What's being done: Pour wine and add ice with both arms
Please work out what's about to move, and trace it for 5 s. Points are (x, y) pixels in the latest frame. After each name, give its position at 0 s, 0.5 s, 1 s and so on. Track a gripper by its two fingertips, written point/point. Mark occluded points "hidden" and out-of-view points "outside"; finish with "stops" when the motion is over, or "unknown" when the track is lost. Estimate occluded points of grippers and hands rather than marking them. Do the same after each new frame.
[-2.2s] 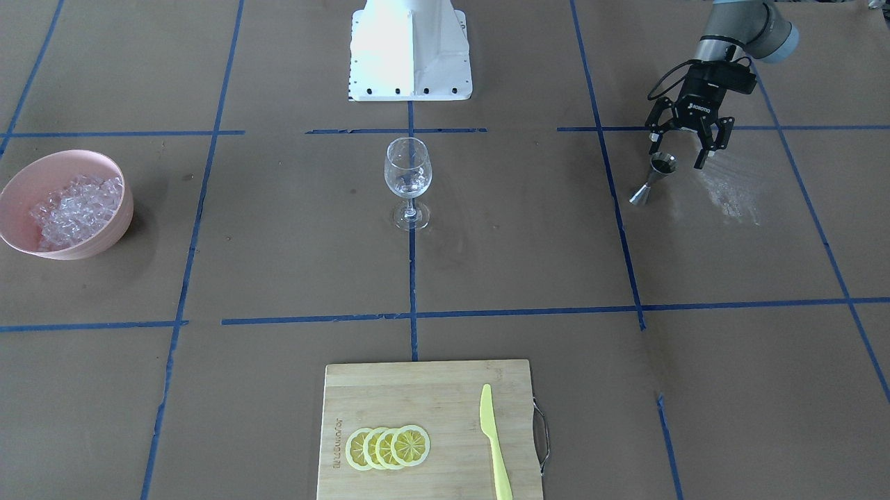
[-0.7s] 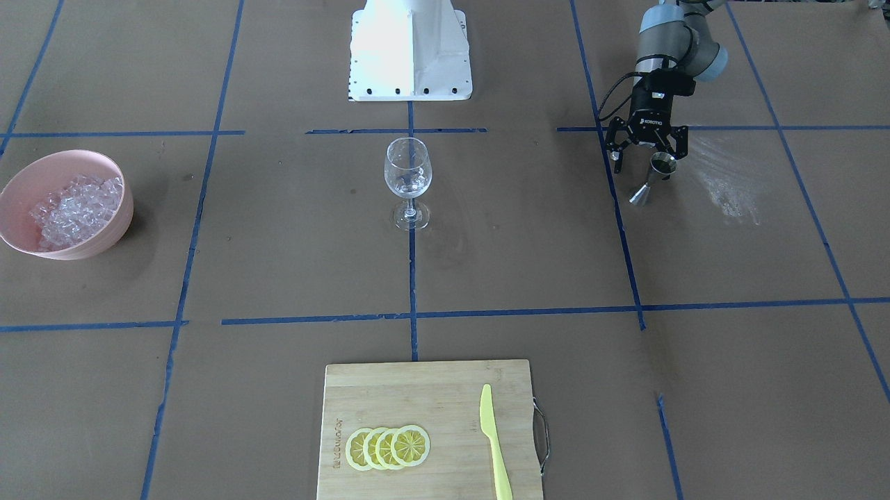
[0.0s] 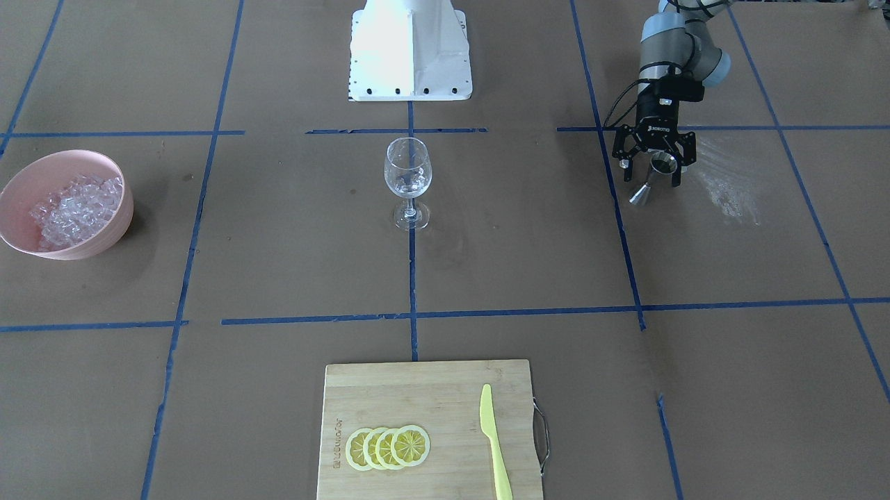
steel jigger: (652, 179) (652, 179) (655, 179) (659, 178) (665, 176) (672, 174) (647, 170) (587, 161) (515, 149) (476, 145) (449, 142)
robot's left gripper: (674, 187)/(630, 182) (671, 194)/(631, 190) (659, 198)/(636, 196) (659, 197)/(648, 195) (668, 202)/(657, 200) (681, 205)/(670, 203) (655, 192)/(642, 190) (585, 190)/(572, 188) (517, 179)/(504, 177) (484, 172)/(473, 172) (452, 164)/(444, 163)

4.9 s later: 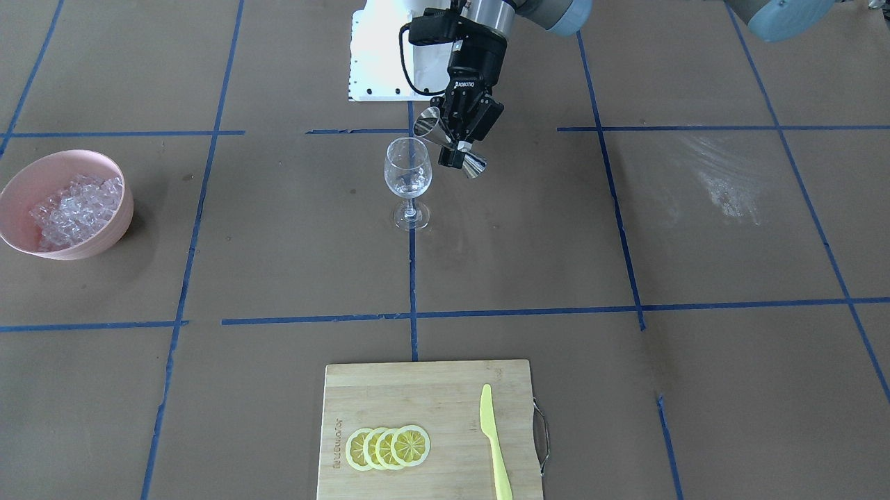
steel jigger: (449, 143) (447, 138) (447, 140) (448, 143) (449, 146) (447, 144) (445, 142) (499, 152) (553, 162) (603, 172) (644, 179)
robot's left gripper: (455, 167)/(446, 166) (450, 160)/(444, 159) (448, 163)/(444, 161) (448, 165)/(446, 163) (453, 167)/(453, 166) (451, 166)/(454, 165) (449, 164)/(451, 163) (479, 173)/(473, 172) (532, 186)/(521, 184) (610, 199)/(598, 197) (677, 213)/(665, 212)

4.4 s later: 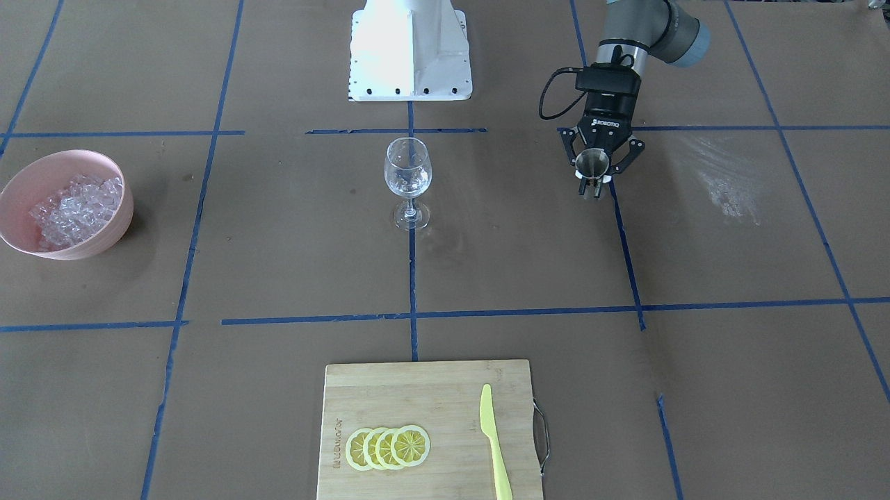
steel jigger: (592, 169) (633, 177) (674, 185) (715, 193) (709, 190) (703, 186) (700, 184) stops
robot's left gripper: (588, 197)/(576, 195) (665, 210)/(653, 209) (699, 216)/(688, 215) (715, 215)/(704, 214) (710, 209)/(699, 208) (702, 205)/(692, 205) (700, 205)/(690, 205) (697, 205)/(687, 204) (696, 204)/(683, 203) (702, 202)/(673, 200) (705, 189)/(660, 182)

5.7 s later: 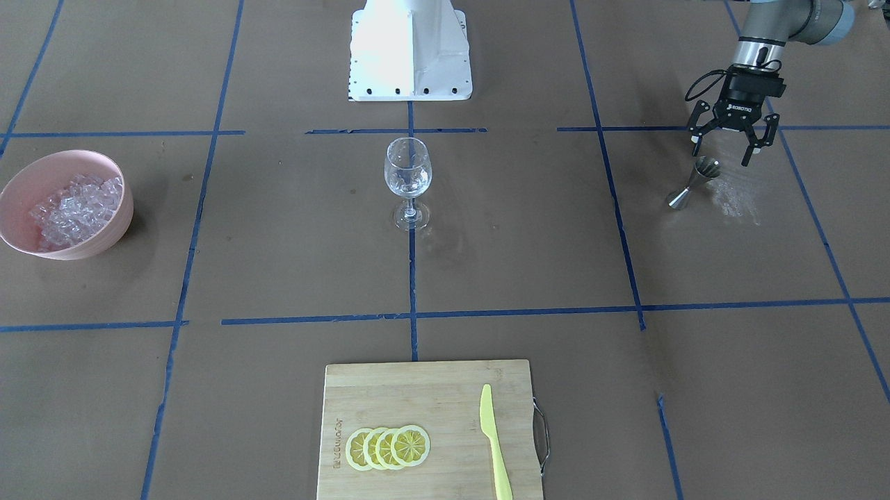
clear ice cube: (72, 207) (72, 207) (72, 207) (72, 207) (72, 207) (84, 204) (96, 201) (209, 182) (321, 162) (404, 154) (407, 178)
robot's left gripper: (751, 166)/(704, 156) (812, 175)/(760, 164) (869, 217)/(809, 202) (879, 233)/(819, 215) stops
robot's right gripper: outside (0, 182)/outside (59, 190)/(1, 196) (81, 193)/(30, 200) (80, 201)/(51, 206) (78, 200)/(64, 203) (99, 195)/(85, 199) (244, 197)/(230, 200) (380, 163)/(366, 165) (416, 146)/(402, 148) (420, 141)/(374, 149)

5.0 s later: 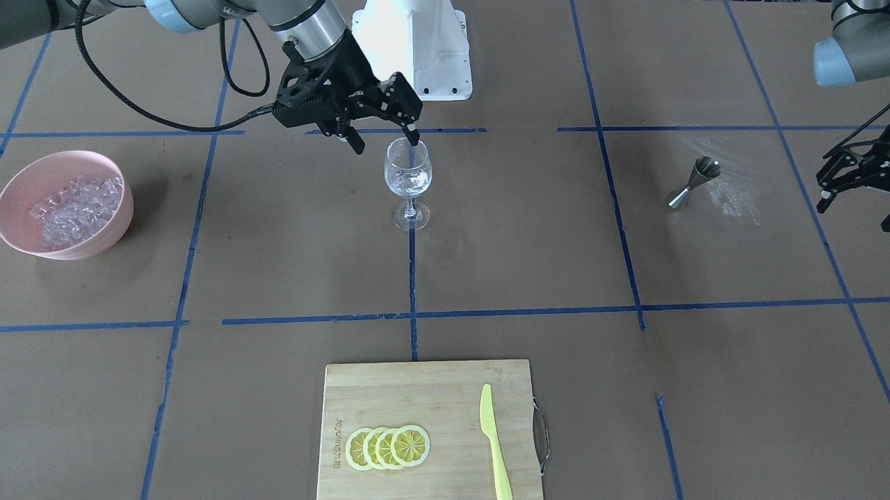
robot's left gripper: (882, 229)/(823, 211) (885, 230)/(826, 213) outside/(873, 216) outside/(883, 195) outside/(880, 178) outside/(886, 184) outside/(884, 177) outside/(878, 169) outside/(882, 175) outside/(882, 179) outside/(876, 180)
robot's right gripper: (419, 140)/(368, 148) (279, 177)/(226, 184) (65, 223)/(3, 234) outside outside outside outside outside outside outside outside

